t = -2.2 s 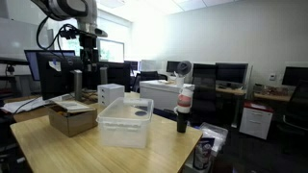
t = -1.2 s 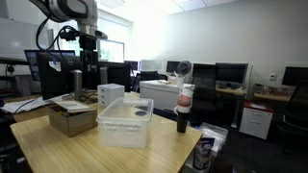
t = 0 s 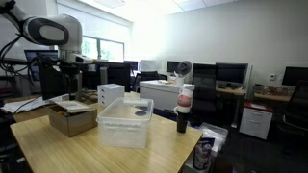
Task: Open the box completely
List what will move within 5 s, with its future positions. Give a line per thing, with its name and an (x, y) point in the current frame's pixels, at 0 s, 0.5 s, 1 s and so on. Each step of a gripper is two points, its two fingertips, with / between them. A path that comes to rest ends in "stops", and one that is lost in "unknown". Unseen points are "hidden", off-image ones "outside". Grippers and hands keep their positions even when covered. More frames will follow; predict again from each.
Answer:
gripper: (72, 100)/(68, 94) (64, 105)/(59, 99) (57, 106)/(50, 100) (53, 113)/(46, 106) (56, 119)/(52, 114) (58, 117)/(57, 115) (61, 111)/(61, 111) (65, 104)/(65, 104) (63, 106)/(63, 106) (61, 108)/(61, 108) (61, 110)/(61, 110)

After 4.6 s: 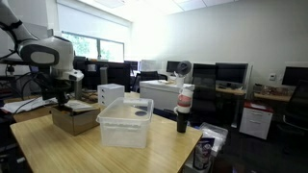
cardboard box with hinged lid: (75, 117) (75, 117) (76, 116) (78, 114) (79, 113) (81, 111) (82, 112) (80, 114) (77, 115) stops
gripper: (61, 109)/(61, 108) (62, 111)/(61, 110) (66, 106)/(66, 106) (69, 100)/(69, 100) (73, 92)/(73, 92) (85, 89)/(84, 88) (103, 94)/(103, 94) (102, 105)/(101, 105) (96, 98)/(95, 97) (103, 87)/(98, 85) (104, 81)/(95, 79)

